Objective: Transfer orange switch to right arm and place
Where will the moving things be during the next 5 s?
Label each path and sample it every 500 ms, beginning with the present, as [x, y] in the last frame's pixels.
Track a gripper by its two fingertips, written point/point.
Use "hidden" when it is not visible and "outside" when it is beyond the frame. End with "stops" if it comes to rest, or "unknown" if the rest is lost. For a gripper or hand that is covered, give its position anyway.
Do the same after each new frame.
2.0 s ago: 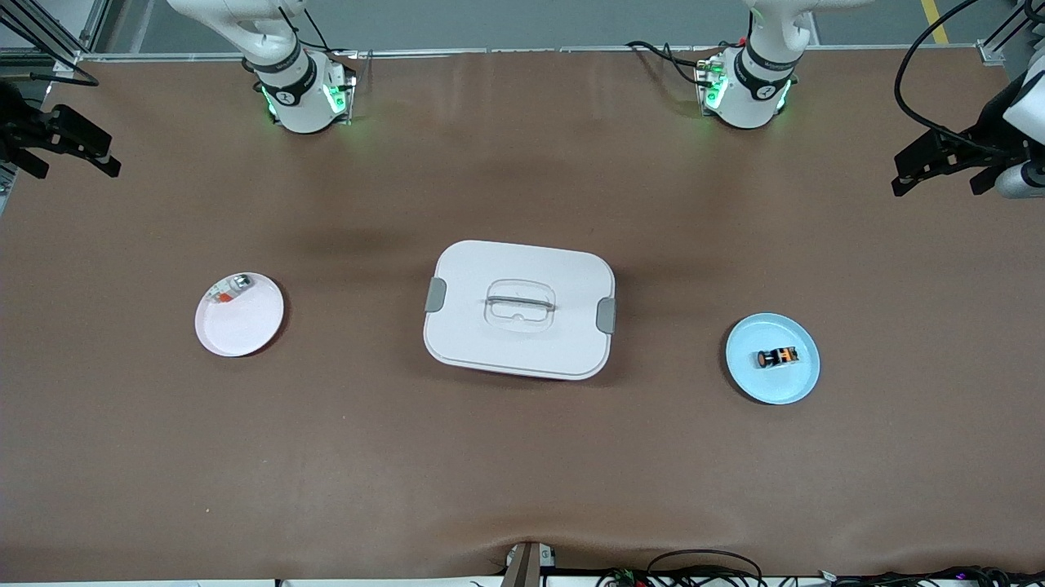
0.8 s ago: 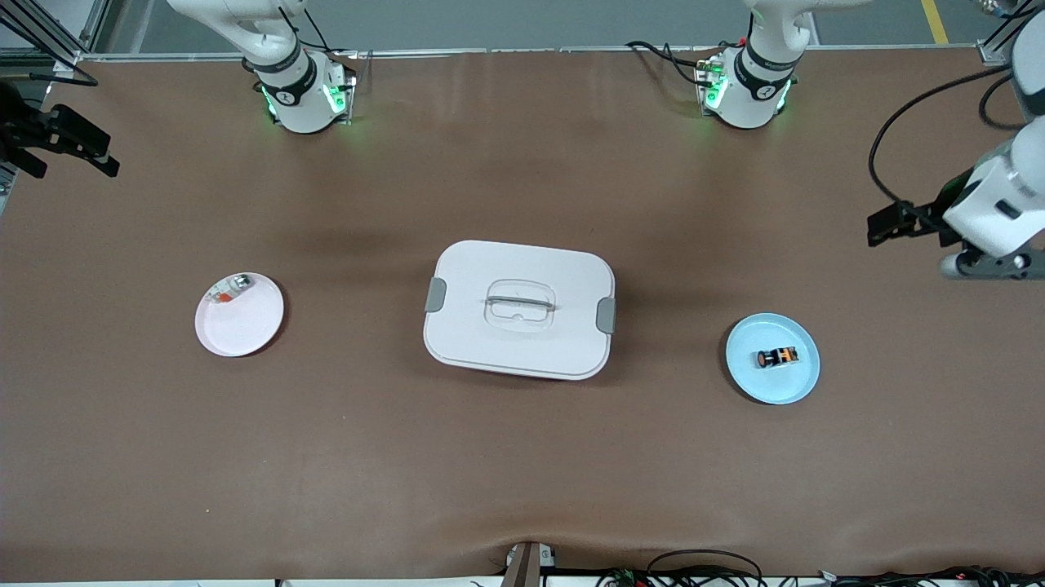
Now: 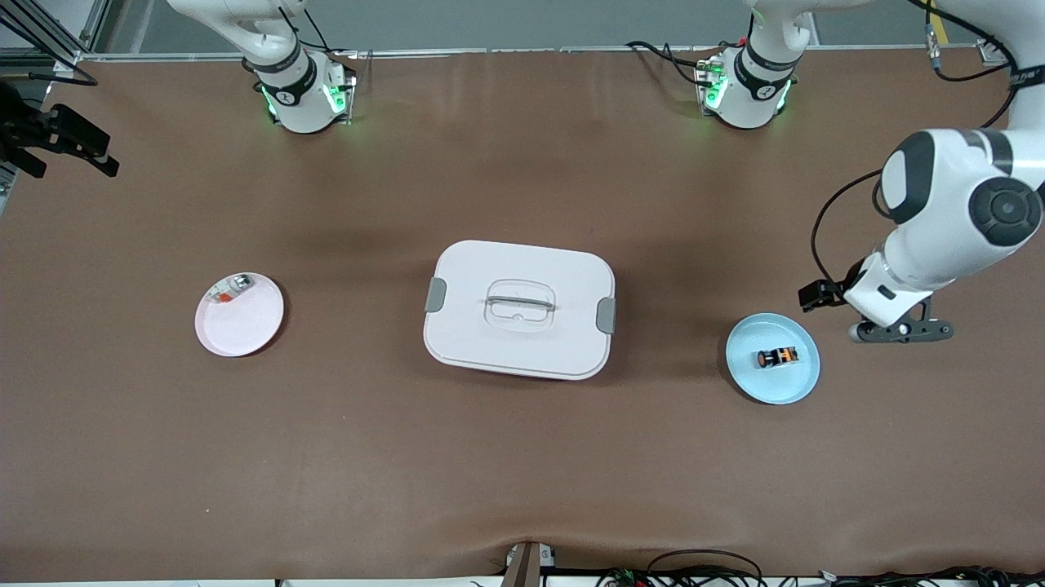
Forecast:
orange and black switch: [777, 355] [777, 355] [777, 355] [777, 355] [777, 355] [777, 352] [775, 340] [754, 317] [690, 292] [596, 246] [536, 214]
robot's left gripper: [807, 308]/[859, 306] [782, 339]/[830, 338] [767, 354]/[812, 353] [760, 361]/[803, 360] [763, 361]/[799, 360] [763, 362]/[795, 360] [768, 348]/[803, 347] [749, 322]/[785, 317] [676, 300]/[706, 285] [574, 266]/[599, 237] [514, 242]/[533, 205]
robot's right gripper: [47, 172]/[114, 171] [47, 172]/[114, 171] [47, 172]/[114, 171] [47, 172]/[114, 171] [47, 172]/[114, 171] [46, 172]/[114, 171] [49, 172]/[117, 171] [70, 180]/[137, 176] [98, 186]/[165, 179] [205, 158]/[271, 152] [320, 139]/[376, 140]

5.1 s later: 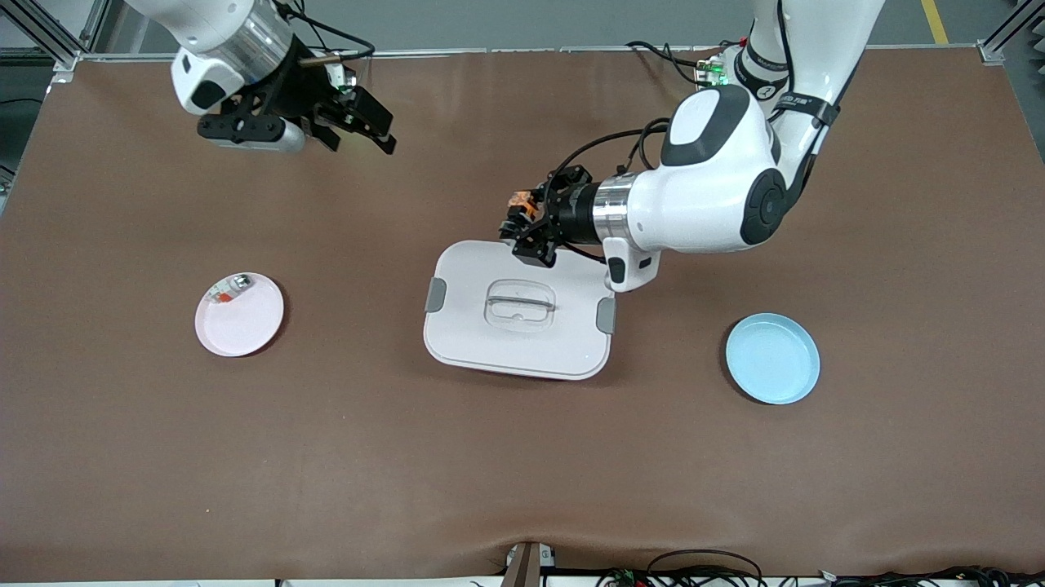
orange and black switch: [524, 207] [493, 205] [482, 201] [479, 197] [478, 196] [477, 196] [458, 203] [434, 212] [410, 221] [342, 223] [298, 243]
robot's left gripper: [505, 237]/[524, 198] [479, 236]/[493, 196] [464, 234]/[479, 194] [458, 235]/[472, 196] [459, 237]/[473, 198] [457, 237]/[471, 198] [457, 238]/[471, 198] [468, 261]/[484, 206] [554, 328]/[561, 270] [664, 384]/[676, 332] [743, 386]/[766, 337]
robot's right gripper: [339, 145]/[391, 148] [391, 161]/[434, 170] [419, 193]/[463, 206] [442, 197]/[488, 208] [451, 201]/[497, 212] [466, 206]/[491, 212] [468, 207]/[489, 212] [464, 212]/[485, 216] [422, 202]/[446, 199] [330, 206]/[354, 195] [250, 230]/[271, 213]

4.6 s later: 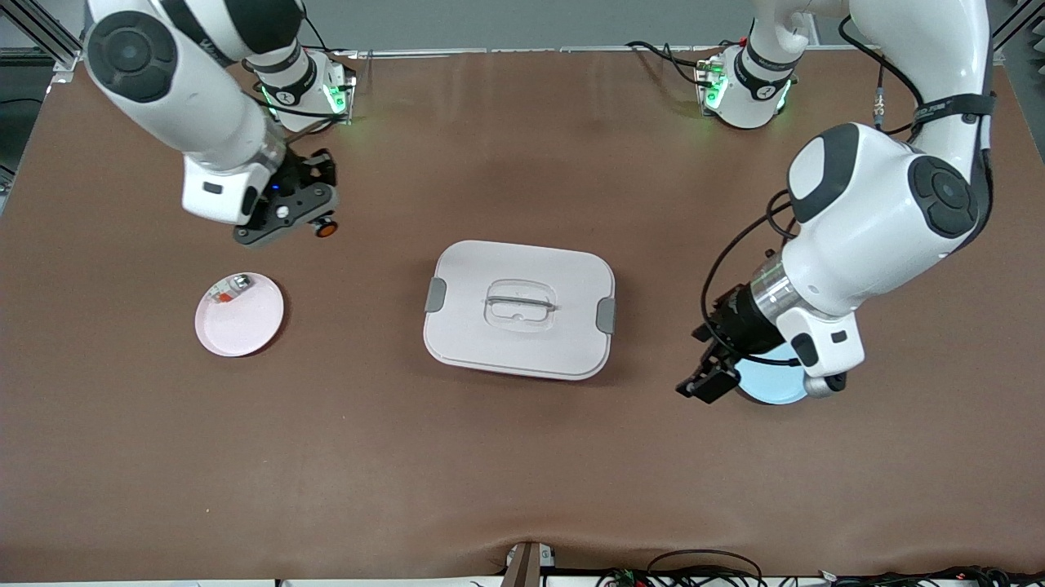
orange and black switch: [322, 223] [291, 249] [260, 275] [230, 301] [243, 319] stops
robot's left gripper: [682, 390]/[696, 339] [753, 381]/[781, 334] [829, 352]/[876, 314] [867, 293]/[933, 272] [885, 230]/[959, 225] [863, 208]/[933, 207] [866, 208]/[936, 205] [868, 204]/[937, 201] stops
robot's right gripper: [302, 212]/[326, 199] [240, 239]/[260, 220] [212, 280]/[227, 262] [210, 311]/[222, 293] [227, 329]/[237, 312] [225, 333]/[233, 316] [226, 332]/[234, 315] [222, 338]/[237, 305] [197, 325]/[230, 293] [190, 311]/[235, 303] [181, 317]/[227, 315]

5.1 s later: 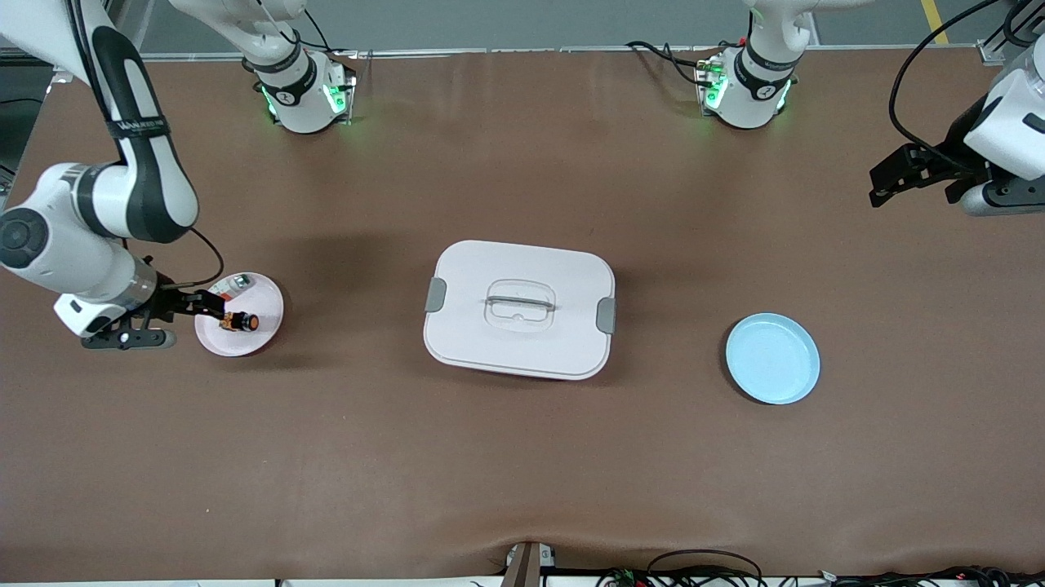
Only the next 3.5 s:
robot's right gripper: [171, 317]/[219, 315] [143, 306]/[196, 303] [101, 250]/[161, 250] [60, 178]/[126, 178] [64, 160]/[129, 161] [47, 150]/[115, 150] stops

